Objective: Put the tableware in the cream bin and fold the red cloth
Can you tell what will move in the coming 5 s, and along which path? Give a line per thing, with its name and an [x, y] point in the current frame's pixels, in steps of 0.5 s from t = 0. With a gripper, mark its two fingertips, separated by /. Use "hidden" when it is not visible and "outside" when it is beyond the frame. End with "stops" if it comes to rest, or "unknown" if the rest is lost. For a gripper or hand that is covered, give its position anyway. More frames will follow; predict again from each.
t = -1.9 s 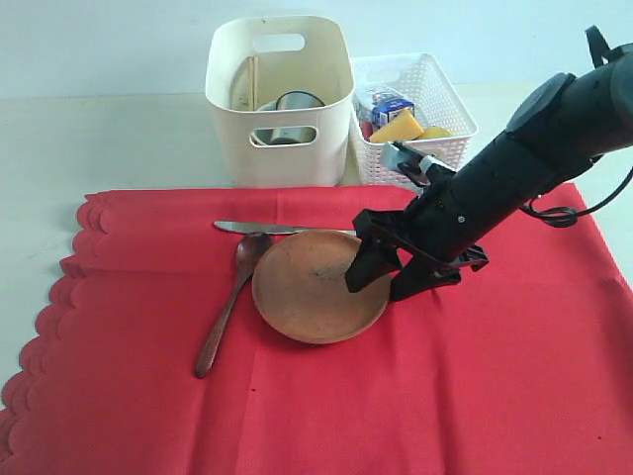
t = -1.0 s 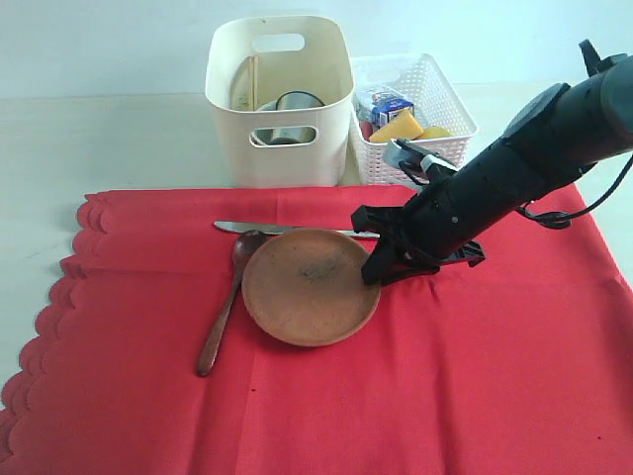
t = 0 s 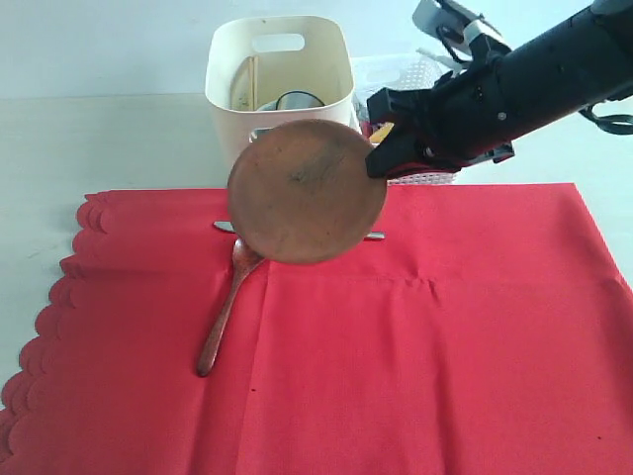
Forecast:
brown wooden plate: [307, 191] [308, 70] [297, 20] [285, 38] [283, 71] [281, 103] [281, 109] stops
robot's right gripper: [369, 168]/[375, 170] [377, 41]/[384, 44] outside [335, 15]/[341, 18] [333, 61]/[338, 64] [318, 60]/[343, 71] outside/[360, 6] [339, 0]/[371, 11] outside outside outside

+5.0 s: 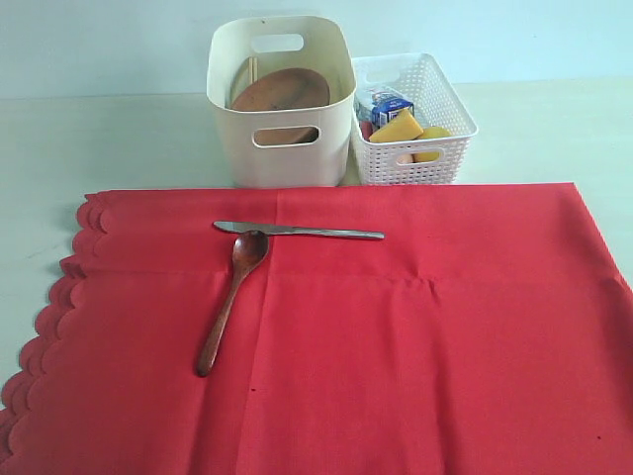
steel table knife: [299, 231] [299, 231] [299, 231] [299, 231] [299, 231] [303, 230] [314, 232] [322, 241] stops
robot's right gripper: outside [381, 99]/[381, 99] [373, 160]/[373, 160] [347, 200]/[355, 192] [334, 239]/[347, 217] [334, 243]/[344, 227] [348, 230]/[351, 222] [352, 193]/[352, 192] [353, 214]/[360, 202] [339, 234]/[358, 208] [340, 256]/[359, 231]

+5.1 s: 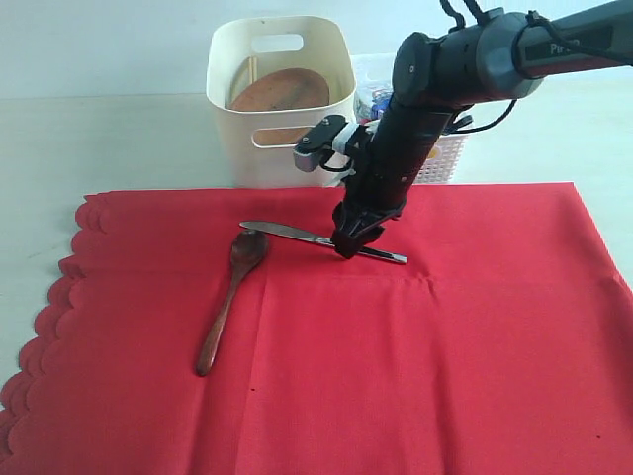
steel table knife: [322, 241] [337, 235] [339, 238] [339, 238] [343, 240] [347, 241] [336, 209] [304, 127] [280, 49] [266, 14] [261, 36]
robot's right gripper: [342, 256]/[358, 234] [357, 247]/[362, 240] [356, 175]/[356, 175] [349, 198]/[364, 181] [354, 251]/[375, 221] [360, 267]/[379, 240] [384, 256]/[388, 249] [355, 184]/[361, 177] [278, 20]/[287, 15] [257, 18]/[267, 15] [262, 59]/[271, 57]

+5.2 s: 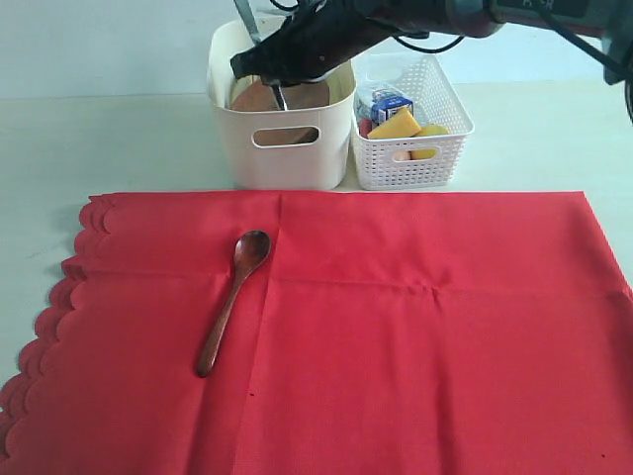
steel table knife: [259, 44] [257, 83] [242, 112] [242, 112] [242, 112] hidden hidden hidden hidden hidden hidden
dark wooden spoon: [232, 300] [232, 300] [232, 300] [232, 300] [232, 300] [232, 300] [232, 300] [232, 300] [232, 300] [227, 286] [210, 244]
robot's right gripper: [264, 75]/[273, 73] [269, 96]/[281, 95] [256, 65]/[286, 67] [248, 27]/[284, 31] [210, 99]/[249, 95] [159, 231]/[201, 225] [221, 266]/[258, 259] [205, 301]/[244, 295] [203, 297]/[241, 294] [220, 303]/[241, 301] [222, 290]/[233, 288]

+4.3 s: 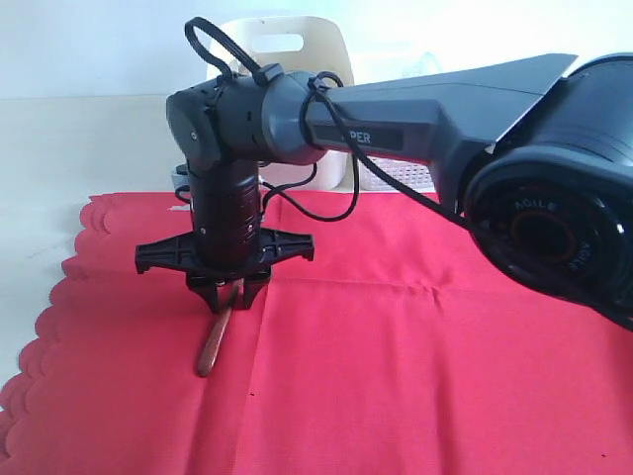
dark wooden spoon: [232, 300] [216, 258] [199, 216] [179, 75] [231, 29] [262, 9] [263, 28] [234, 103] stops
robot's right gripper: [212, 305]/[246, 302] [228, 301]/[238, 299] [191, 226]/[202, 224] [156, 61]/[170, 60] outside outside [255, 22]/[264, 21] [280, 79]/[305, 74] [350, 9]/[364, 6] [461, 48]/[465, 47] [499, 175]/[499, 175]

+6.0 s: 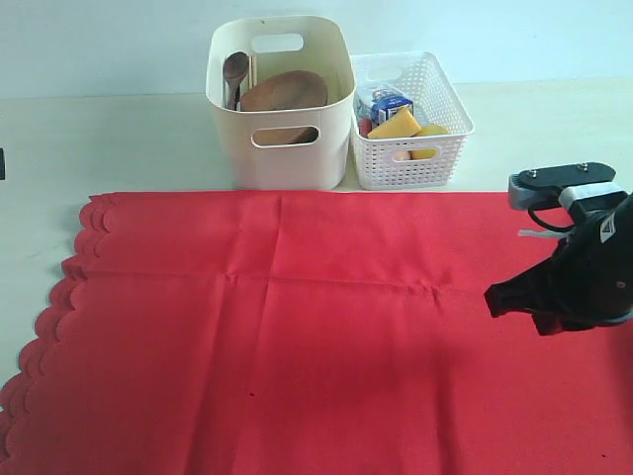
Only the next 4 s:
red scalloped cloth: [330, 339] [330, 339] [330, 338] [330, 337] [339, 336] [410, 320] [452, 323] [469, 328] [476, 333]
robot's left gripper: outside outside/[1, 214] [27, 341]/[51, 331] [56, 344]/[99, 324] [139, 342]/[142, 341] [335, 222]/[337, 221] [478, 234]/[482, 233] [539, 263]/[543, 261] [593, 333]/outside
robot's right gripper: [541, 322]/[541, 322] [559, 342]/[560, 342] [548, 333]/[548, 333] [546, 331]/[547, 331] [544, 326]/[544, 326] [540, 326]/[541, 326] [529, 325]/[529, 325] [631, 258]/[631, 258] outside

